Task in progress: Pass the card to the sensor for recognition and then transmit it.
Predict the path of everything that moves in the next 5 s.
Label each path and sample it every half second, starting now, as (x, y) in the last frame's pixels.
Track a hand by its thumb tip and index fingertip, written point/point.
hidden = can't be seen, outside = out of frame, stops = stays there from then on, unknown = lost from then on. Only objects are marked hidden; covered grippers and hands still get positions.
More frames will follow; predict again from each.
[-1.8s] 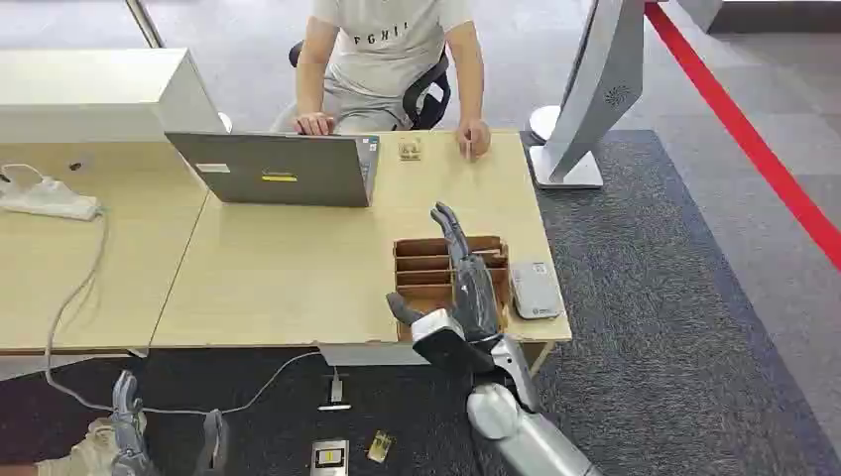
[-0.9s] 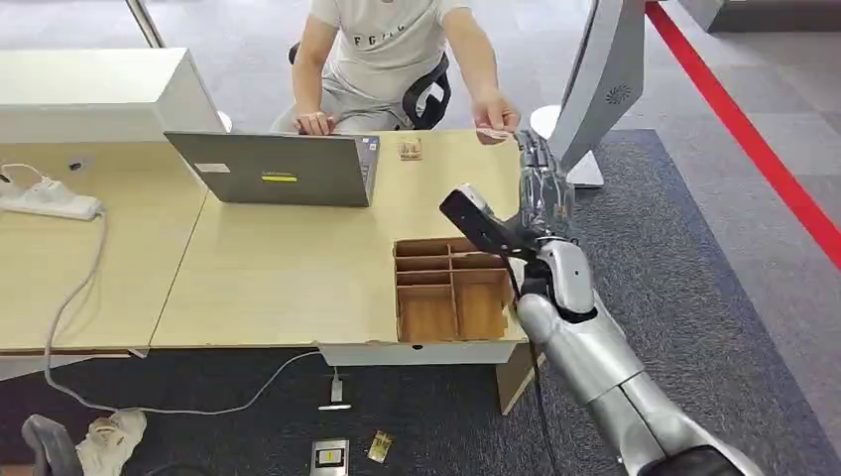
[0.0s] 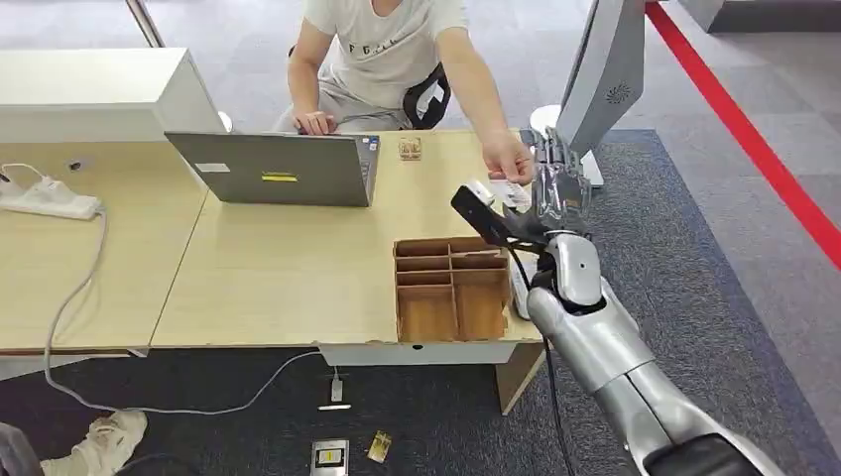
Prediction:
white printed card: (510, 193) (511, 188) (498, 184) (551, 196) (601, 223) (607, 257) (570, 271) (560, 288) (561, 300) (555, 289) (560, 256)
right robot hand: (506, 206)/(535, 131) (503, 188)/(499, 175) (489, 192)/(481, 184) (548, 203)/(539, 193) (599, 229)/(589, 217) (604, 262)/(596, 250) (569, 276)/(562, 262) (560, 295)/(553, 280) (564, 306)/(557, 292) (555, 296)/(547, 282) (556, 263)/(552, 248)
left robot hand: (4, 427)/(0, 450) (1, 435)/(0, 458) (13, 437)/(0, 458) (19, 437)/(0, 459) (14, 438)/(0, 460) (2, 442)/(0, 462) (1, 443)/(0, 463) (6, 440)/(0, 460) stops
human hand on the right: (511, 176)/(524, 181) (506, 176)/(520, 180) (476, 156)/(478, 171) (465, 152)/(470, 164) (459, 150)/(465, 159) stops

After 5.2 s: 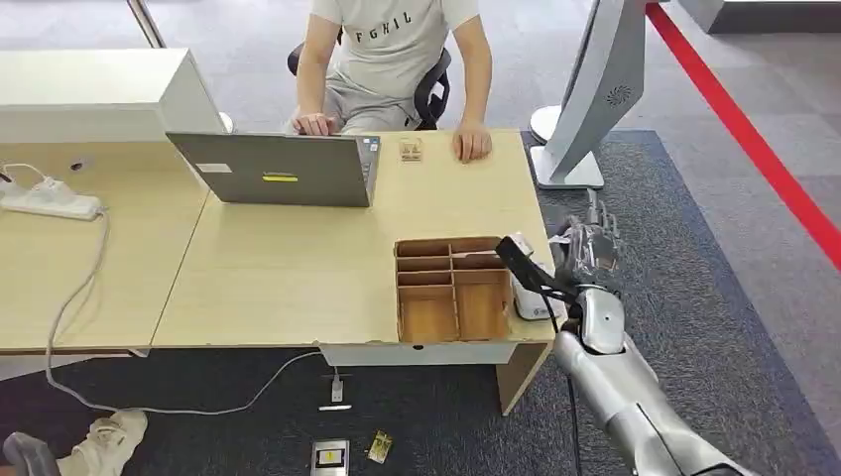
white printed card: (565, 239) (546, 204) (509, 183) (484, 183) (484, 185) (449, 137) (443, 134) (443, 130) hidden hidden hidden
right robot hand: (560, 246)/(559, 230) (541, 211)/(541, 194) (506, 189)/(501, 172) (480, 191)/(472, 175) (484, 193)/(477, 176) (467, 212)/(488, 149) (478, 243)/(500, 166) (468, 276)/(493, 196) (456, 292)/(476, 214) (452, 292)/(468, 223) (457, 280)/(471, 224)
human hand on the right: (457, 150)/(464, 160) (461, 141)/(474, 160) (469, 120)/(499, 160) (461, 150)/(470, 168) (469, 154)/(480, 171) (450, 128)/(459, 137) (443, 121)/(449, 127) (439, 130)/(451, 141) (441, 155)/(451, 173) stops

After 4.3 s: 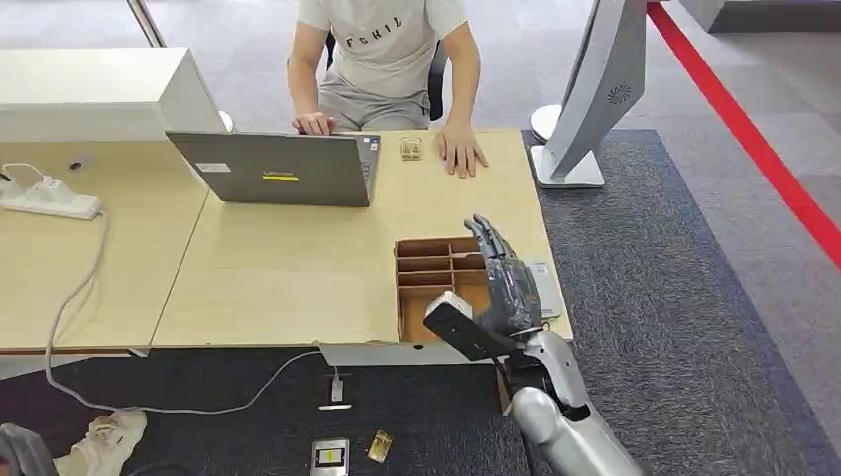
tan card: (477, 252) (477, 252) (477, 252) (477, 253) (478, 256) (479, 252) (482, 221) (478, 205) (468, 199) (459, 192) (453, 189)
right robot hand: (449, 297)/(467, 222) (455, 285)/(470, 223) (461, 273)/(473, 224) (466, 263)/(475, 227) (471, 264)/(473, 241) (477, 256)/(472, 244) (488, 217)/(478, 211) (485, 199)/(474, 193) (472, 194)/(463, 187) (459, 190)/(451, 180) (452, 188)/(444, 180)
left robot hand: (7, 429)/(0, 452) (11, 429)/(0, 452) (16, 429)/(0, 452) (19, 429)/(0, 453) (15, 431)/(0, 454) (11, 433)/(0, 455) (4, 434)/(0, 457) (1, 438)/(0, 461) (1, 444)/(0, 466) (0, 451)/(0, 471) (0, 458)/(0, 474)

